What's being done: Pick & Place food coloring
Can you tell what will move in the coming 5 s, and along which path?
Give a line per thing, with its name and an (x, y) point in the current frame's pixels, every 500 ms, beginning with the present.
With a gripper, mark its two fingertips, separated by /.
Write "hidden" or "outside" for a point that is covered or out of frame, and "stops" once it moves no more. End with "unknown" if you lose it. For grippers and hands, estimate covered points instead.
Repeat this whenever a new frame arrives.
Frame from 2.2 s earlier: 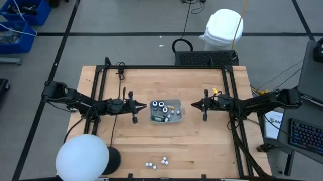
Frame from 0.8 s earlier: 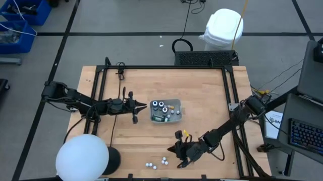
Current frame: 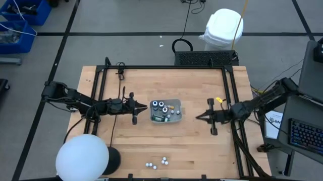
robot's left gripper: (148, 106)/(148, 108) (153, 114)/(153, 116) (156, 136)/(156, 138) (154, 153)/(154, 156) (149, 160)/(148, 168) (148, 161)/(148, 170) (149, 160)/(148, 169) (149, 160)/(148, 168) (148, 162)/(148, 165) (144, 149)/(143, 152) (169, 118)/(169, 121)
robot's right gripper: (195, 119)/(195, 119) (198, 112)/(198, 112) (198, 110)/(198, 110) stops

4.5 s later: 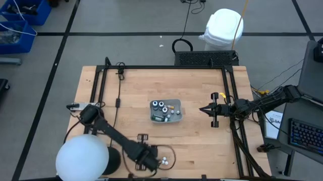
robot's left gripper: (144, 149)/(143, 152) (169, 118)/(169, 121) (178, 106)/(178, 109) (178, 105)/(177, 108) (178, 103)/(177, 105) (177, 104)/(177, 106) (177, 105)/(177, 108) (178, 106)/(177, 108) (178, 104)/(177, 108) (180, 102)/(179, 107) (167, 107)/(167, 107)

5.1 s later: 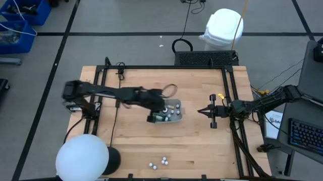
robot's left gripper: (166, 108)/(166, 108) (150, 108)/(150, 108) (145, 110)/(145, 110) (145, 110)/(145, 110) (145, 110)/(145, 111) (146, 109)/(146, 110) (147, 108)/(147, 110) (146, 111)/(146, 113) (146, 125)/(146, 126) (153, 148)/(152, 150) (150, 158)/(146, 166)
robot's right gripper: (198, 111)/(198, 111) (197, 112)/(197, 112) (197, 112)/(197, 112) (198, 108)/(198, 108) (187, 125)/(187, 125) (169, 150)/(169, 150) (171, 158)/(171, 158) (191, 128)/(191, 128) (200, 122)/(200, 122) stops

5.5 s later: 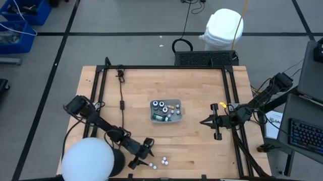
small white-capped food coloring bottle: (151, 165) (151, 165) (151, 165) (151, 165) (151, 165) (151, 165) (151, 165) (151, 165) (152, 163) (153, 161) (163, 145)
robot's left gripper: (154, 158)/(148, 166) (155, 162)/(148, 170) (154, 163)/(149, 169) (154, 163)/(149, 169) (154, 162)/(150, 168) (154, 162)/(150, 168) (154, 162)/(150, 168) (154, 163)/(150, 167) (153, 165)/(152, 166) (153, 166)/(152, 167) (160, 147)/(159, 149)

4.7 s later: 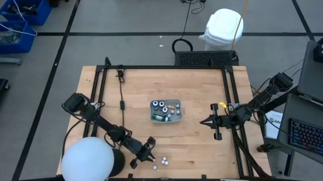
small white-capped food coloring bottle: (154, 160) (169, 134) (179, 119) (178, 114) (175, 114) hidden hidden hidden hidden hidden (172, 112)
robot's left gripper: (155, 161)/(154, 162) (168, 133)/(168, 135) (184, 116)/(184, 118) (176, 110)/(177, 112) (175, 111)/(176, 112) (176, 108)/(178, 110) (177, 109)/(178, 111) (176, 110)/(177, 111) (177, 112)/(178, 114) (179, 112)/(181, 115) (167, 109)/(168, 112)

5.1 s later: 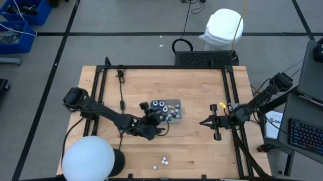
robot's left gripper: (161, 109)/(163, 112) (154, 125)/(154, 126) (152, 131)/(152, 131) (153, 130)/(153, 131) stops
robot's right gripper: (199, 123)/(199, 123) (199, 123)/(199, 123) (195, 120)/(195, 120) (194, 119)/(194, 119) (194, 122)/(194, 122) (193, 123)/(193, 123) (170, 141)/(170, 141) (159, 154)/(159, 154) (165, 161)/(162, 159) (164, 159)/(161, 154) (166, 162)/(162, 157)

